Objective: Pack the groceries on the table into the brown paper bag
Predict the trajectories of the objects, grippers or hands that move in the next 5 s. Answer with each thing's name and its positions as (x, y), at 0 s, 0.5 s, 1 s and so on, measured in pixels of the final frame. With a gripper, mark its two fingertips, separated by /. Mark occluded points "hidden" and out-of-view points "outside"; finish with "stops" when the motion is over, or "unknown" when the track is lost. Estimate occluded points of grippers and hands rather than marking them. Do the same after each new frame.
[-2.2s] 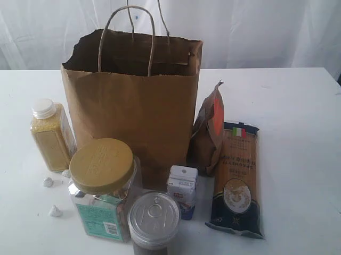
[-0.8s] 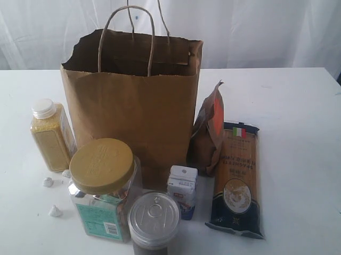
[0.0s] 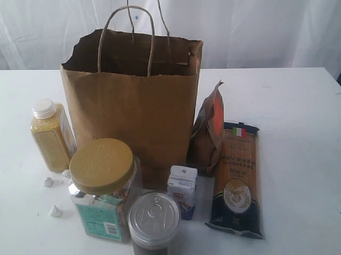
clear jar with gold lid: (105, 189) (105, 189) (105, 189) (105, 189) (105, 189) (105, 189) (106, 188) (97, 190) (81, 193) (52, 131) (19, 53)
robot's left gripper: outside outside (13, 144)/(45, 158) (81, 148)/(114, 175) (65, 142)/(110, 158) (77, 143)/(131, 156) (87, 152)/(139, 165) (87, 157)/(140, 169) (71, 158)/(125, 174) (15, 136)/(75, 157) outside

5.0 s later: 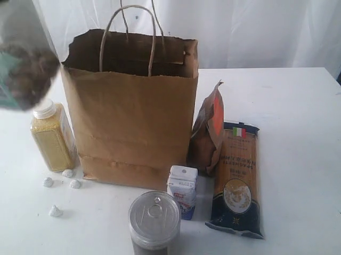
clear jar with gold lid: (19, 53) (51, 47) (84, 41) (116, 35) hidden hidden hidden hidden (109, 104) (107, 106) (106, 107)
brown paper bag: (131, 109) (130, 109) (129, 110) (128, 110) (127, 112) (125, 113) (121, 114) (118, 113) stops
robot's left gripper: outside outside outside outside (97, 45)/(152, 52) (101, 75)/(152, 78) (96, 98)/(146, 100) (97, 70)/(150, 70) (93, 72)/(148, 73) (86, 76)/(140, 81) (84, 80)/(139, 88)

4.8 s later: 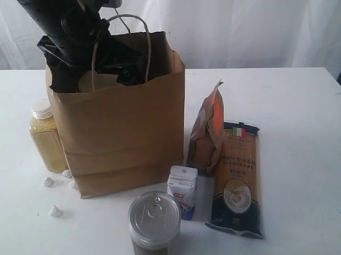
brown paper bag: (118, 114) (118, 114) (111, 123) (100, 137) (89, 150) (86, 150) (83, 142) (86, 137) (86, 131) (88, 127) (106, 132)
robot's left gripper: (92, 80)/(146, 84) (79, 81)/(134, 89) (90, 55)/(145, 59) (69, 6)/(121, 5) (68, 51)/(111, 58) (65, 37)/(107, 47) (86, 15)/(127, 25) (103, 16)/(141, 27) (112, 5)/(149, 16) outside/(152, 9) (127, 13)/(161, 26)

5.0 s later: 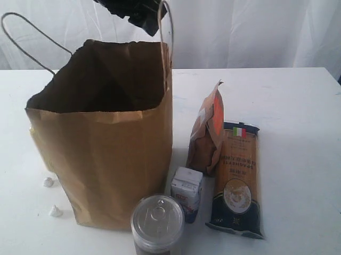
brown paper bag: (106, 132) (104, 132) (105, 132) (104, 132) (94, 129) (104, 132) stops
robot's left gripper: (127, 13)/(161, 26) (123, 31)/(168, 46) (130, 44)/(174, 57) (125, 32)/(163, 44) (121, 18)/(156, 27) (122, 54)/(155, 64) (105, 24)/(127, 32) outside outside outside outside

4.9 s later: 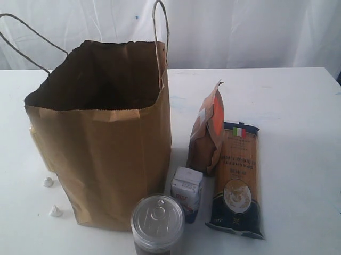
robot's right gripper: outside outside outside outside outside outside outside outside (284, 60)/(284, 59) (234, 91)/(272, 65) (306, 59)/outside

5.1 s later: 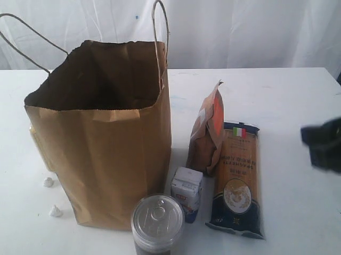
dark can with silver pull-tab lid: (157, 229) (157, 229) (157, 229) (157, 229) (157, 229) (141, 213) (113, 185) (85, 157) (52, 72) (70, 14) (88, 30)
robot's right gripper: (301, 128)/outside (188, 244)/(224, 191) outside/(181, 205) outside/(174, 193) outside/(174, 206) outside/(168, 213) (161, 236)/(191, 180) (69, 206)/(121, 125) outside outside (56, 43)/(100, 16)

